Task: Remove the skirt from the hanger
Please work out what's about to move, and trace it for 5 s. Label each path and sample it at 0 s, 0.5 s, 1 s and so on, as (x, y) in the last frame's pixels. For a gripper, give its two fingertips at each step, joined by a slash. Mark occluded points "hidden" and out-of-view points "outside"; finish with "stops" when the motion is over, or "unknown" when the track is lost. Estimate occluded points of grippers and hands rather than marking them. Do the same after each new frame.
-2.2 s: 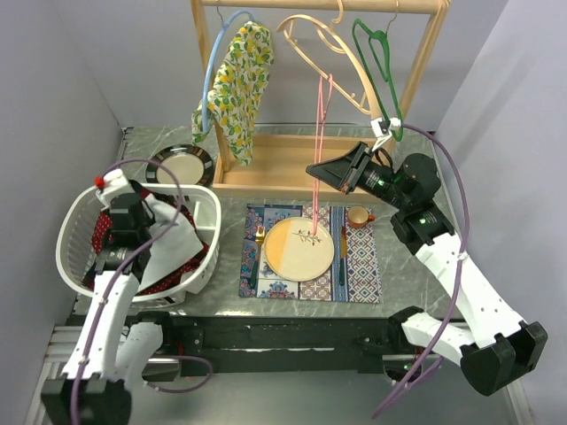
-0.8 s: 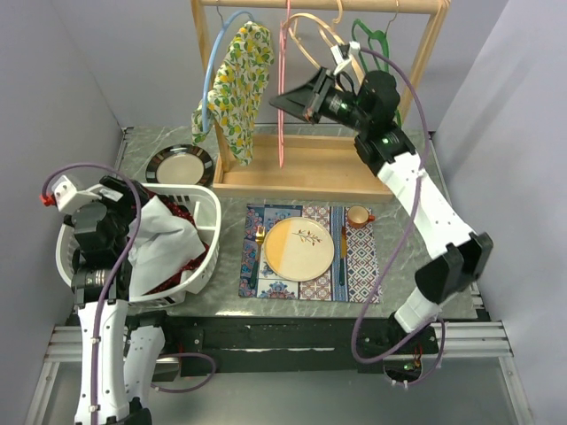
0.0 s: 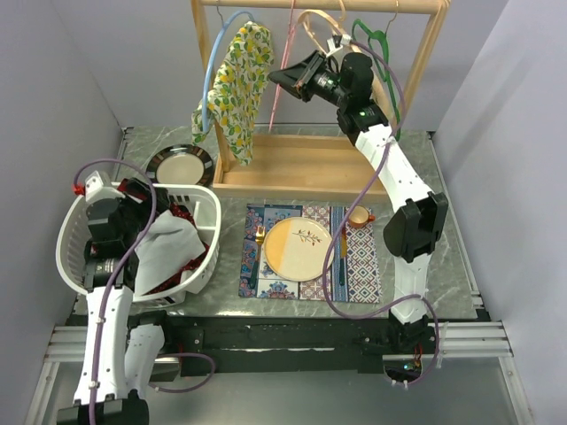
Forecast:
lemon-print skirt: (237, 89) (237, 89) (237, 89) (241, 87) (241, 84) (243, 87) (211, 120) (175, 160) (149, 168) (124, 177) (111, 189)
light blue plastic hanger: (223, 64) (223, 64) (223, 64) (226, 63) (231, 60) (222, 67) (190, 97) (148, 138) (115, 150) (82, 159) (45, 147)
pink wire hanger: (283, 60) (300, 64) (295, 66) (295, 63) (290, 65) (298, 64) stops
robot's left gripper: (140, 207)/(164, 189) (129, 132)/(160, 125) (179, 77)/(206, 82) (226, 78)/(232, 79) (234, 70)/(237, 70) (227, 78)/(230, 79) (186, 112)/(189, 113) (149, 160)/(152, 160) (136, 177)/(139, 176) (82, 168)/(85, 167) (49, 161)/(53, 160)
robot's right gripper: (271, 76)/(271, 76) (289, 78)/(292, 84) (299, 88)/(307, 100) (309, 123)/(319, 129) (312, 132)/(323, 135) (309, 146)/(323, 145) (292, 176)/(310, 166) (189, 208)/(214, 184) (140, 230)/(147, 223) (170, 226)/(170, 226) (172, 241)/(172, 241)

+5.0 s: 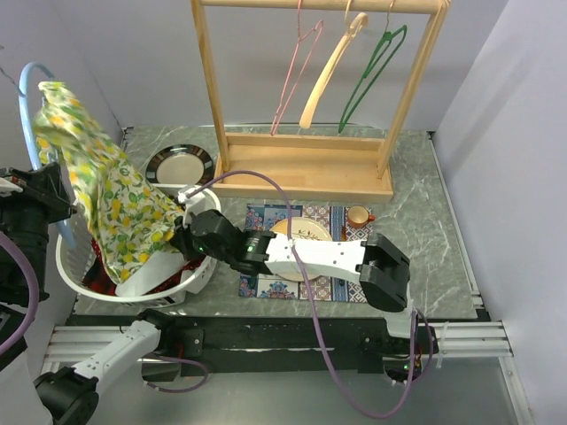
lemon-print skirt: (110, 190) (126, 213) (140, 229) (142, 230) (146, 233) (151, 235) stops
light blue plastic hanger: (43, 146) (44, 139) (50, 130) (61, 122) (101, 118) (142, 114) (178, 108) (189, 93) (206, 81) (232, 68) (241, 51)
pink wire hanger: (297, 65) (296, 65) (296, 65) (299, 66) (298, 66) (297, 66) (296, 64) (292, 60) stops
robot's left gripper: (49, 161)/(54, 160) (35, 143)/(40, 141) (66, 147)/(70, 146) (73, 153)/(77, 152) (89, 161)/(93, 161) (129, 155)/(132, 155) (183, 127)/(186, 127) (187, 118)/(190, 118) (212, 100)/(214, 100) (234, 71)/(236, 71) (244, 62)/(247, 62)
robot's right gripper: (174, 241)/(174, 241) (192, 242)/(193, 241) (181, 247)/(198, 237) (131, 205)/(144, 200) (156, 244)/(166, 239) (168, 245)/(190, 232) (216, 261)/(237, 241) (238, 258)/(257, 235) (254, 255)/(271, 232) (263, 252)/(280, 229) (267, 251)/(283, 228)

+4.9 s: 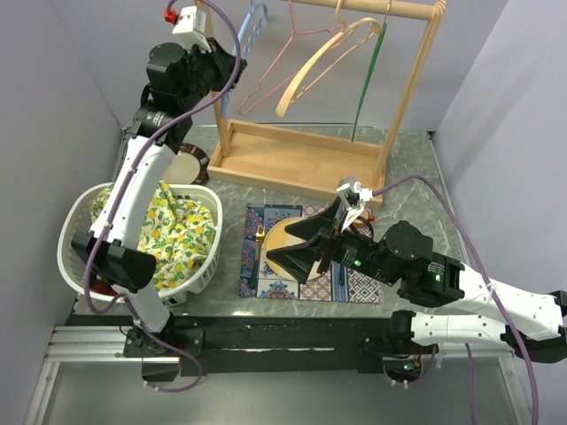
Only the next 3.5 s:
robot's left gripper: (243, 61)/(246, 61) (244, 61)/(246, 61) (246, 61)/(248, 61) (234, 65)/(243, 61) (192, 104)/(221, 101) (178, 169)/(208, 179) (189, 202)/(214, 214) (187, 206)/(211, 220)
robot's right gripper: (267, 251)/(283, 228) (264, 251)/(282, 228) (263, 250)/(281, 228) (261, 250)/(279, 228) (261, 248)/(284, 229) (287, 219)/(318, 214) (299, 214)/(330, 212) (306, 211)/(336, 210)

